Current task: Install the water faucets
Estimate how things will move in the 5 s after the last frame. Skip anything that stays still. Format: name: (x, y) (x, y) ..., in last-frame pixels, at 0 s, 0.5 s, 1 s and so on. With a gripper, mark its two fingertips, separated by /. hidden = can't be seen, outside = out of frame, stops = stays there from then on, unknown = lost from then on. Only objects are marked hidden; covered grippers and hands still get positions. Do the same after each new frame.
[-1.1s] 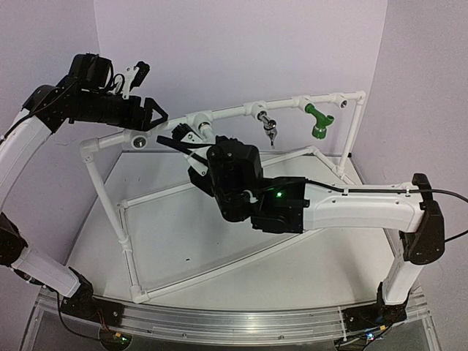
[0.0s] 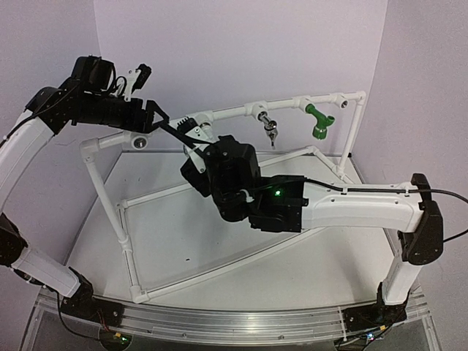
right gripper: (219, 137)/(186, 165) (215, 141)/(190, 164) (215, 137)/(184, 167) (213, 130)/(184, 165) (213, 129)/(183, 166) (206, 127)/(187, 172) (200, 126)/(192, 178) (200, 129)/(191, 178) (200, 132)/(190, 178) stops

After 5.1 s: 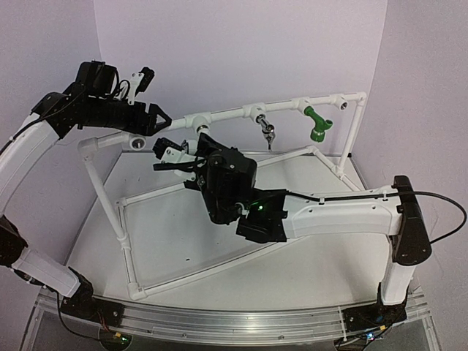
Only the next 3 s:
left gripper: (172, 123)/(167, 118) (172, 121)/(167, 117) (173, 121)/(168, 116) (176, 118)/(171, 113) (169, 77)/(165, 72) (88, 99)/(113, 81) (87, 115)/(113, 99)
right gripper: (201, 133)/(188, 175) (210, 129)/(182, 170) (214, 137)/(188, 179) (224, 132)/(197, 176) (231, 120)/(198, 158) (276, 62)/(263, 59) (342, 76)/(332, 76)

